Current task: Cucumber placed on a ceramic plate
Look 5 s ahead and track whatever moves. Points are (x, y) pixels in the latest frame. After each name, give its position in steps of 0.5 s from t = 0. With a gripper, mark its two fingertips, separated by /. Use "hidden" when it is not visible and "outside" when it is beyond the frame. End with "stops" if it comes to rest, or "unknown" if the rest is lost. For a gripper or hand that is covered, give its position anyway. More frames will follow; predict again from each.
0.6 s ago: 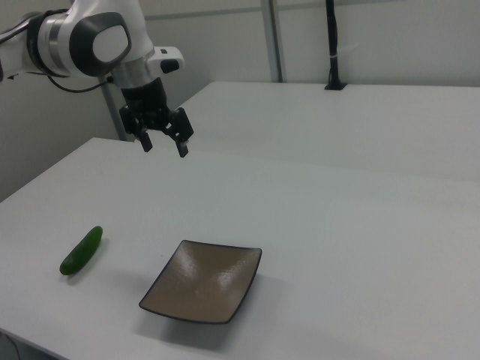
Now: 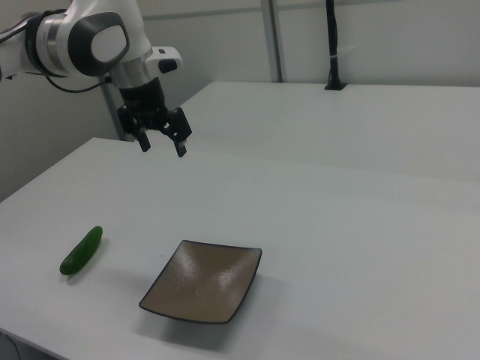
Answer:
green cucumber: (82, 251) (82, 251) (82, 251) (82, 251) (82, 251) (82, 251) (81, 251) (80, 251) (78, 251) (77, 233) (77, 211)
gripper: (182, 155)/(150, 150) (182, 155)/(149, 150) (162, 153)/(130, 147) (104, 154)/(73, 149) (71, 178)/(41, 173) (66, 212)/(38, 208) (78, 238)/(52, 236) (89, 254)/(63, 253) (90, 259)/(70, 258) (88, 258)/(76, 258) (88, 231)/(77, 231)

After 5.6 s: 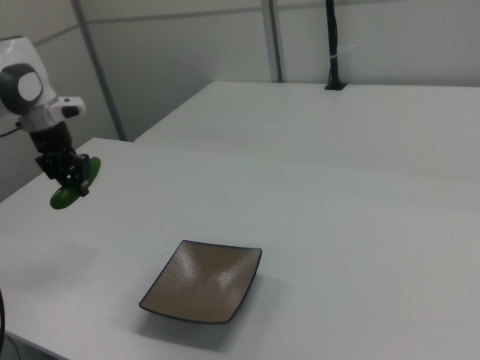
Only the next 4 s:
green cucumber: (76, 184) (111, 204) (147, 225) (181, 245) (193, 259) (205, 272) (209, 279) (206, 278) (205, 278)
gripper: (86, 195)/(73, 194) (136, 188)/(122, 186) (172, 217)/(156, 215) (195, 258)/(180, 255) (210, 283)/(195, 281) (218, 277)/(188, 272) (203, 217)/(170, 215) (170, 161)/(138, 159) (163, 153)/(132, 148)

